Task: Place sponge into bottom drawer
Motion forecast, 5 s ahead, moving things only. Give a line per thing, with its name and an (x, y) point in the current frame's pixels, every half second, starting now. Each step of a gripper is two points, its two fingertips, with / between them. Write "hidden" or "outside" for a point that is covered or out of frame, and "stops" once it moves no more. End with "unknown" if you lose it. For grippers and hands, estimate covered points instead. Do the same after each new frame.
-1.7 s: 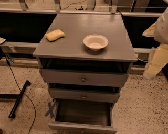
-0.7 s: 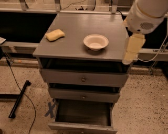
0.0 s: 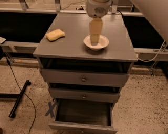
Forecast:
robot gripper: (94, 44)/(90, 13) (82, 42)/(79, 12) (78, 40)/(73, 12) (77, 39)/(71, 12) (74, 38)/(66, 12) (70, 38)/(61, 13) (66, 40)/(55, 15) (63, 40)/(54, 18) (61, 39)/(54, 23) (60, 38)/(54, 25) (60, 40)/(53, 27)

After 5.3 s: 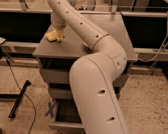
yellow sponge: (55, 35) (55, 35) (55, 35) (57, 31) (59, 26) (66, 27) (78, 29) (78, 34) (79, 32) (81, 32) (83, 33)
robot gripper: (60, 42)/(52, 29) (58, 40)/(54, 31) (57, 38)/(55, 32) (59, 34)/(57, 27) (61, 29)/(59, 23) (68, 31)/(67, 24) (80, 33)/(78, 26) (79, 38)/(78, 30) (81, 36)/(80, 29) (83, 36)/(82, 28) (86, 38)/(85, 30)

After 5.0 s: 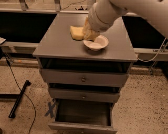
yellow sponge: (83, 33) (87, 46) (83, 63) (83, 69) (82, 68) (84, 79) (86, 91) (87, 94) (88, 96) (90, 98) (91, 101)
robot gripper: (86, 38)/(85, 30) (89, 51)/(88, 42) (85, 68)/(85, 60) (84, 74)/(84, 66) (83, 73)/(83, 66) (85, 85)/(86, 78) (88, 96)/(88, 90) (88, 99)/(88, 93) (90, 101)/(90, 95) (92, 102)/(92, 97) (92, 105)/(93, 100)

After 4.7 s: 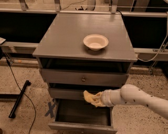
yellow sponge: (91, 98) (90, 102) (90, 106) (90, 108) (91, 108) (92, 108) (93, 109) (93, 111) (94, 112) stops
robot gripper: (92, 103)/(93, 98) (92, 106)/(93, 102) (92, 110)/(93, 105) (92, 111)/(93, 107) (93, 111)/(93, 107) (93, 112)/(94, 107) (94, 113)/(95, 109) (95, 115)/(96, 111) (96, 116)/(97, 111) stops

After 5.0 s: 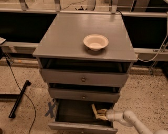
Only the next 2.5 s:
yellow sponge: (95, 111) (94, 110) (92, 111) (89, 113) (86, 115) (86, 115)
robot gripper: (96, 116)/(97, 111) (96, 115)/(97, 110) (97, 115)/(99, 109) (97, 118)/(101, 107) (98, 120)/(103, 105) (101, 115)/(104, 109)

